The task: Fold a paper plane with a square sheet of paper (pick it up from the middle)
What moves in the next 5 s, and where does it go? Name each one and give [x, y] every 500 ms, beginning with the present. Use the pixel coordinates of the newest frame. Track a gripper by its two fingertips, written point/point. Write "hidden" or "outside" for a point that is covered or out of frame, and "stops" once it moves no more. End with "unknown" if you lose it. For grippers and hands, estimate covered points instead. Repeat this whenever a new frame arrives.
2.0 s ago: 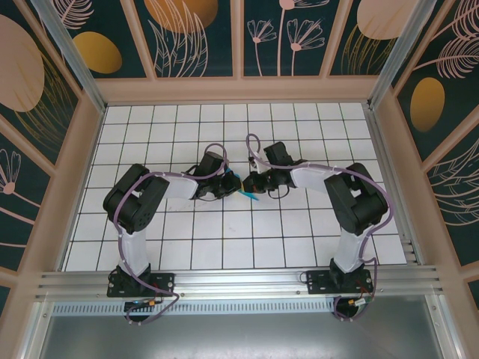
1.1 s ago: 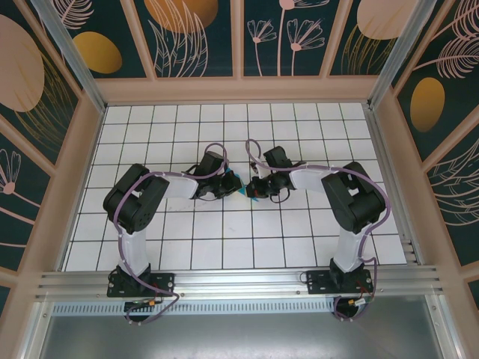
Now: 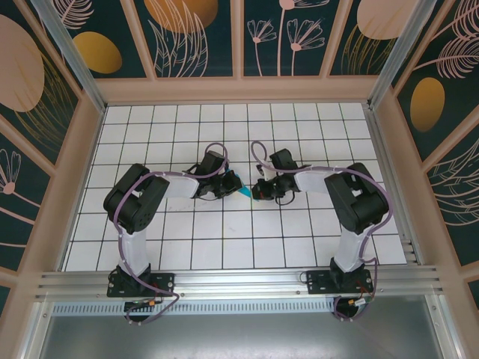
robot's left gripper: [239, 187]/[240, 186] [239, 187]/[240, 186] [239, 186]/[240, 186] [239, 181]/[242, 180] [245, 187]/[246, 187] [244, 190]/[245, 189] [241, 186]/[242, 185] [231, 178]/[233, 177] [229, 177]/[231, 177] [228, 177]/[231, 177] [223, 174]/[226, 173]

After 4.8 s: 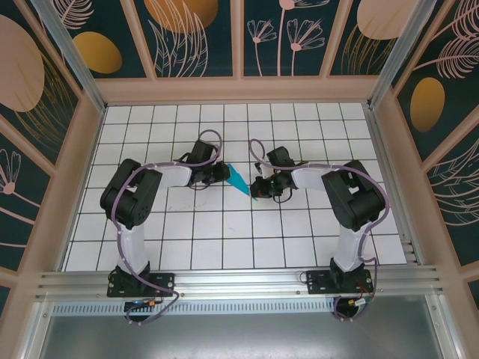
robot's left gripper: [224, 174]/[227, 174] [216, 170]/[219, 169] [204, 164]/[207, 163] [219, 165]/[221, 164] [245, 179]/[246, 179] [243, 182]/[244, 181] [224, 172]/[227, 172] [211, 167]/[213, 166] [197, 165]/[205, 161] [200, 173]/[210, 167] [210, 176]/[220, 169]
robot's right gripper: [252, 196]/[253, 196] [252, 195]/[252, 195] [252, 195]/[252, 195] [252, 195]/[252, 195] [252, 195]/[252, 195] [252, 195]/[252, 195] [252, 196]/[253, 196] [252, 196]/[253, 196] [251, 185]/[256, 185] [244, 172]/[251, 173] [237, 179]/[241, 179]

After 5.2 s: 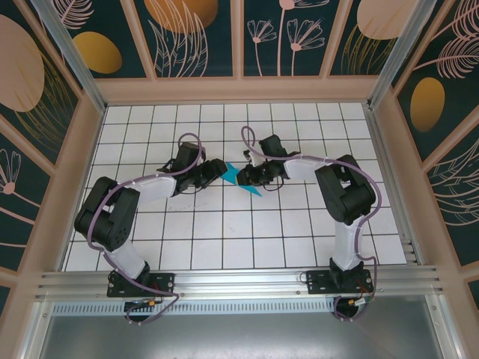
blue folded paper plane: [236, 177] [236, 177] [236, 177] [236, 177] [236, 178] [239, 176] [254, 169] [254, 176] [250, 179] stops
robot's left gripper: [216, 177]/[225, 169] [216, 177]/[226, 169] [216, 178]/[226, 169] [225, 181]/[232, 174] [229, 182]/[231, 180] [230, 180]/[231, 180] [246, 171]/[246, 171] [247, 176]/[247, 175] [240, 182]/[241, 182] stops
robot's right gripper: [237, 183]/[240, 183] [242, 176]/[250, 176] [236, 181]/[241, 181] [235, 183]/[240, 182] [236, 187]/[240, 186] [252, 166]/[262, 166] [270, 160]/[282, 164] [270, 163]/[281, 167] [259, 179]/[264, 180] [253, 181]/[258, 181] [254, 184]/[260, 184]

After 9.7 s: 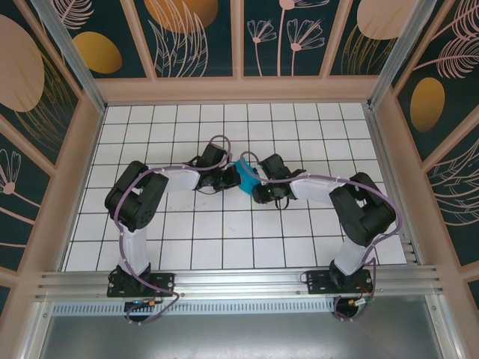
blue folded paper plane: [250, 179] [250, 179] [253, 175] [258, 173] [260, 174] [260, 174] [256, 165] [253, 152] [253, 150] stops
robot's left gripper: [240, 182]/[240, 182] [239, 182]/[240, 182] [233, 180]/[241, 177] [218, 176]/[231, 169] [212, 177]/[230, 169] [207, 175]/[228, 165] [198, 179]/[219, 169] [191, 181]/[213, 170] [191, 181]/[213, 170] [172, 150]/[195, 139] [119, 169]/[143, 155]
robot's right gripper: [256, 195]/[262, 194] [255, 189]/[258, 188] [258, 184]/[258, 184] [266, 179]/[267, 179] [264, 181]/[267, 182] [263, 180]/[265, 181] [260, 168]/[261, 168] [256, 156]/[256, 156] [254, 156]/[259, 156] [260, 119]/[279, 122] [337, 140]/[361, 153]

